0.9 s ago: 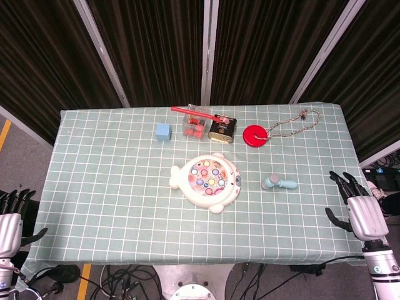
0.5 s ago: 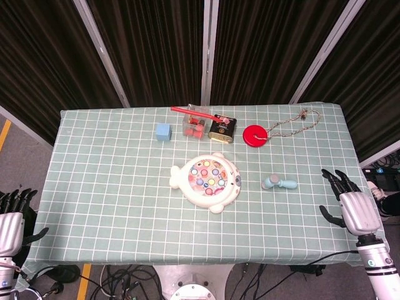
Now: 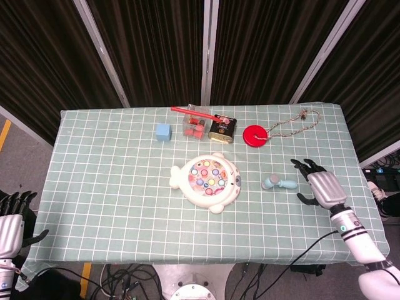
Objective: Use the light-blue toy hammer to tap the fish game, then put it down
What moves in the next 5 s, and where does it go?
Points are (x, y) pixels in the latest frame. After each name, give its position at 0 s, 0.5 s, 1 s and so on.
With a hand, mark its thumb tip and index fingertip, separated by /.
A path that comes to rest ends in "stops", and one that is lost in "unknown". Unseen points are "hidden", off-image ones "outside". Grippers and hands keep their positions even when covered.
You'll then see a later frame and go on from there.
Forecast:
light-blue toy hammer: (279, 182) (279, 182) (279, 182) (279, 182) (278, 182) (279, 178) (266, 173) (232, 171) (211, 172) stops
right robot hand: (298, 194)/(291, 160) (280, 193)/(271, 171) (278, 189)/(273, 172) (276, 187)/(273, 173) (274, 186)/(271, 173) (275, 182)/(272, 169) (263, 176)/(258, 164) (229, 175)/(221, 163) (209, 177)/(198, 165) stops

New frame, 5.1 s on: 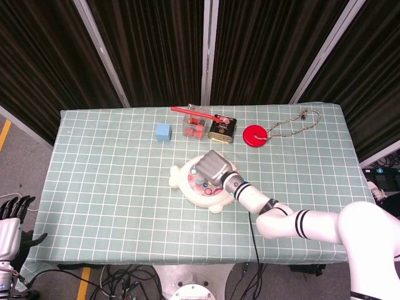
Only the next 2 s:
light-blue toy hammer: (209, 174) (246, 167) (271, 179) (270, 180) (271, 176)
left robot hand: (47, 234)/(35, 197) (51, 232)/(39, 196) (53, 231)/(43, 194) (53, 231)/(43, 193) (51, 227)/(40, 190)
right robot hand: (208, 180)/(196, 168) (244, 171)/(236, 158) (267, 184)/(262, 171) (276, 186)/(266, 163) (314, 193)/(311, 163)

